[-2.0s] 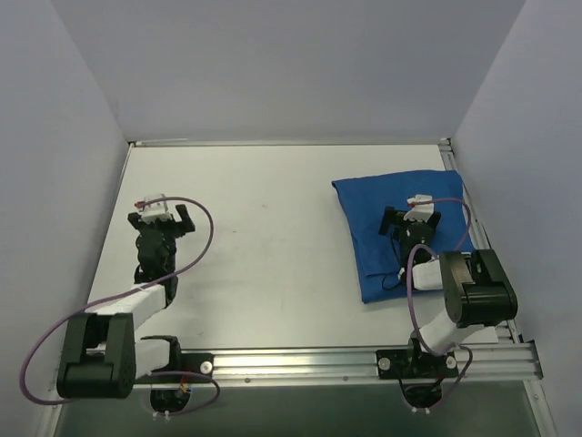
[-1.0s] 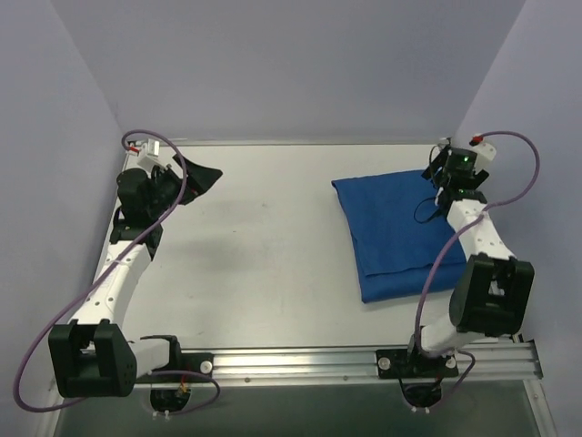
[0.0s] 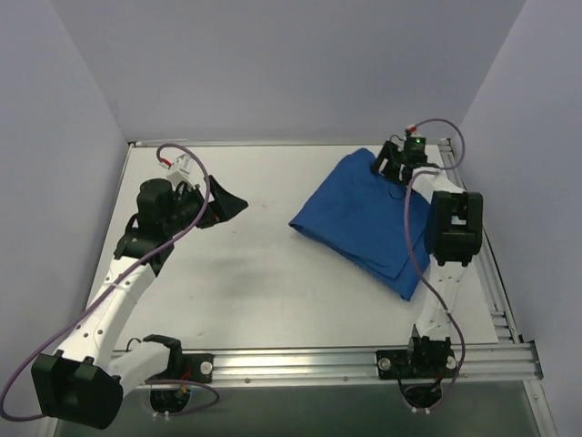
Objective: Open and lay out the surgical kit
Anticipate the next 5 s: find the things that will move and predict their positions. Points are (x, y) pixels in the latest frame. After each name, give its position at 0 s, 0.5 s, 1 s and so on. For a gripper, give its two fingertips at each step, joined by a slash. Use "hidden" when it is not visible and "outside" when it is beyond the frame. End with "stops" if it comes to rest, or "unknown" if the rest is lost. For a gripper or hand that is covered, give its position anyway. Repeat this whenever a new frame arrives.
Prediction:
blue surgical wrap: (375, 221) (362, 225) (350, 229) (350, 229) (350, 229) (350, 229) (350, 229) (350, 229) (349, 227) (348, 227) (340, 223)
left gripper: (246, 202)/(248, 206) (312, 213)/(305, 229) (373, 226)/(363, 252) (400, 242)/(415, 264) (389, 226)/(420, 263) (391, 233)/(424, 270) (393, 235)/(426, 272) (394, 237)/(426, 272) (401, 255)/(405, 260) (392, 233)/(395, 236) (333, 199)/(336, 202)
right gripper: (373, 169)/(400, 185) (397, 172)/(421, 191) (420, 176)/(443, 198) (439, 181)/(462, 204) (441, 181)/(465, 204) (440, 182)/(464, 205) (438, 184)/(462, 206) (438, 184)/(462, 206) (436, 185)/(460, 207) (436, 186)/(459, 208) (418, 198)/(442, 218)

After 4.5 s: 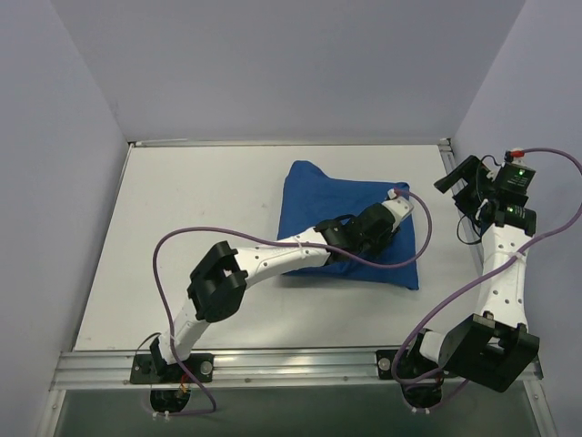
blue surgical wrap: (348, 227) (340, 222) (332, 218) (291, 216) (253, 218) (246, 217) (243, 217) (242, 218) (241, 212) (240, 201) (239, 191)
left gripper: (391, 231)/(395, 235) (329, 197)/(332, 200) (267, 162)/(270, 165) (191, 191)/(192, 194) (125, 232)/(125, 236) (125, 221)/(115, 237) (131, 200)/(113, 221) (162, 202)/(152, 212) (185, 208)/(182, 210) (188, 198)/(185, 200) (190, 187)/(187, 190)
right gripper: (436, 186)/(459, 208) (417, 198)/(440, 219) (398, 211)/(422, 229) (371, 211)/(395, 224) (343, 207)/(367, 213) (332, 203)/(357, 208) (330, 203)/(355, 208) (332, 204)/(351, 206) (332, 199)/(345, 200) (329, 189)/(341, 191) (326, 179)/(337, 181)

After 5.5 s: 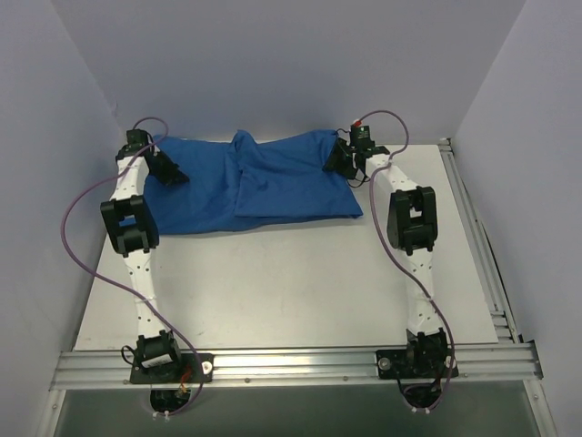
blue surgical wrap: (238, 183) (238, 184) (238, 184) (238, 184) (238, 184) (238, 184) (238, 184) (250, 184) (279, 183) (298, 183) (298, 183)
left gripper: (190, 178)/(187, 181) (186, 159)/(177, 170) (188, 145)/(175, 159) (186, 164)/(173, 176) (184, 171)/(170, 184) (185, 174)/(172, 186) (186, 175)/(173, 188) (187, 177)/(175, 190) (190, 180)/(177, 193) (192, 183)/(180, 196) (196, 182)/(185, 195)
right gripper: (323, 169)/(334, 171) (323, 156)/(343, 161) (269, 171)/(295, 171) (245, 209)/(263, 200) (240, 224)/(258, 213) (241, 226)/(253, 218) (244, 220)/(249, 218) (281, 206)/(292, 208) (369, 178)/(396, 186) (410, 160)/(447, 174) (363, 159)/(388, 175)

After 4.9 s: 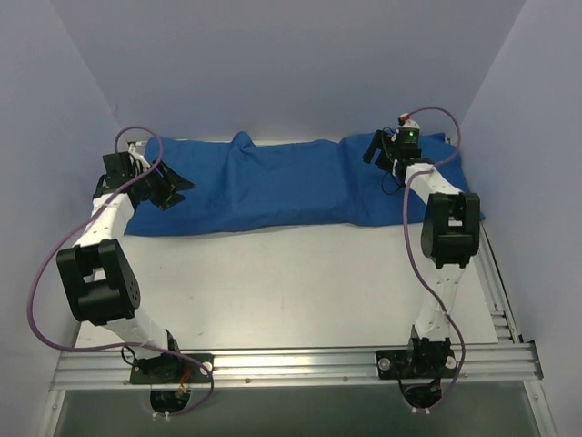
left gripper: (195, 186)/(184, 198) (201, 169)/(192, 182) (213, 177)/(205, 189) (198, 188)/(187, 198) (173, 199)/(169, 202) (167, 209)/(165, 212) (159, 216)/(156, 217) (163, 210)/(154, 216) (170, 200)/(157, 208) (178, 190)/(167, 199) (187, 185)/(177, 193)
right gripper: (366, 161)/(392, 178) (351, 148)/(374, 166) (367, 128)/(388, 145) (396, 129)/(422, 144) (413, 165)/(430, 176) (417, 185)/(428, 195) (421, 193)/(431, 202) (424, 174)/(440, 188) (424, 152)/(446, 169) (426, 146)/(452, 163) (433, 150)/(459, 165)

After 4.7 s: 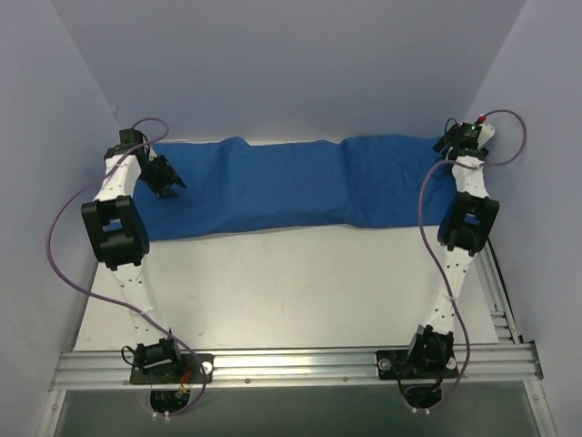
right gripper: (434, 148)/(459, 165) (433, 151)/(458, 166) (436, 154)/(455, 165) (442, 154)/(450, 159) (444, 147)/(447, 150) (437, 170)/(447, 181) (430, 195)/(447, 214) (430, 160)/(454, 184) (413, 173)/(436, 191) (408, 181)/(429, 194) (414, 187)/(428, 196)

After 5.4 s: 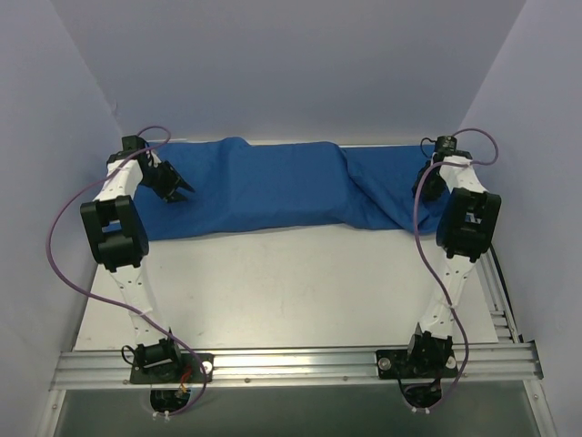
blue surgical wrap: (294, 188) (294, 188) (294, 187) (294, 187) (296, 185) (298, 184) (294, 185) (294, 188) (301, 193) (306, 199) (307, 200)
left gripper: (195, 191)/(186, 199) (195, 192)/(186, 200) (192, 197)/(184, 204) (189, 201)/(181, 207) (187, 205)/(182, 209) (186, 209)/(183, 211) (185, 210)/(184, 212) (185, 210)/(184, 212) (185, 210)/(183, 212) (185, 210)/(183, 212) (182, 211)/(176, 219)
right gripper: (416, 195)/(423, 199) (420, 197)/(423, 199) (428, 181)/(431, 184) (437, 165)/(440, 167) (433, 143)/(435, 146) (427, 121)/(429, 124) (445, 140)/(446, 142) (470, 204)/(471, 207) (469, 236)/(476, 243) (456, 231)/(472, 247) (379, 160)/(405, 178)

